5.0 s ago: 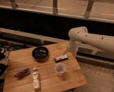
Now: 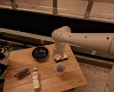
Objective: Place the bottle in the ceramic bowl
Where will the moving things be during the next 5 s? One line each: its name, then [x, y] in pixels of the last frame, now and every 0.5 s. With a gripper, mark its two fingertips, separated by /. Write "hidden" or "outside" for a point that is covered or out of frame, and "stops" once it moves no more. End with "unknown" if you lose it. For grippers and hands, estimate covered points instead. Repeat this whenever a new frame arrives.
robot's right gripper: [52, 58]/[63, 59] [50, 59]/[61, 59] [49, 60]/[60, 60] [47, 61]/[58, 61] [44, 63]/[56, 62] [42, 65]/[54, 63] [40, 67]/[52, 64] [38, 68]/[50, 66] [36, 69]/[48, 66] [33, 71]/[45, 67] [31, 73]/[43, 69]

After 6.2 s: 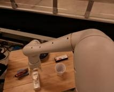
white plastic bottle: [36, 79] [36, 79] [36, 78] [36, 77] [36, 76] [36, 76] [36, 75] [36, 74] [36, 73] [36, 71] [37, 69]
robot's right gripper: [30, 76]/[42, 71] [30, 78]/[41, 73] [30, 79]/[41, 74] [30, 80]/[41, 76] [31, 81]/[40, 77] [35, 79]/[37, 78] [35, 76]/[37, 75] [35, 74]/[37, 73] [34, 72]/[36, 71] [33, 70]/[35, 69] [33, 67]/[35, 66]

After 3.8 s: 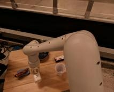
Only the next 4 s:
white plastic bottle: [36, 74] [36, 72] [37, 70] [37, 67] [37, 65] [37, 63] [38, 61] [38, 59] [38, 57]
robot's right gripper: [34, 72]/[36, 71] [33, 71]/[35, 70] [33, 68]/[35, 67] [32, 63]/[34, 62] [32, 60]/[34, 59] [33, 58]/[35, 57] [34, 57]/[36, 56] [35, 56]/[37, 55] [37, 56]/[39, 55]

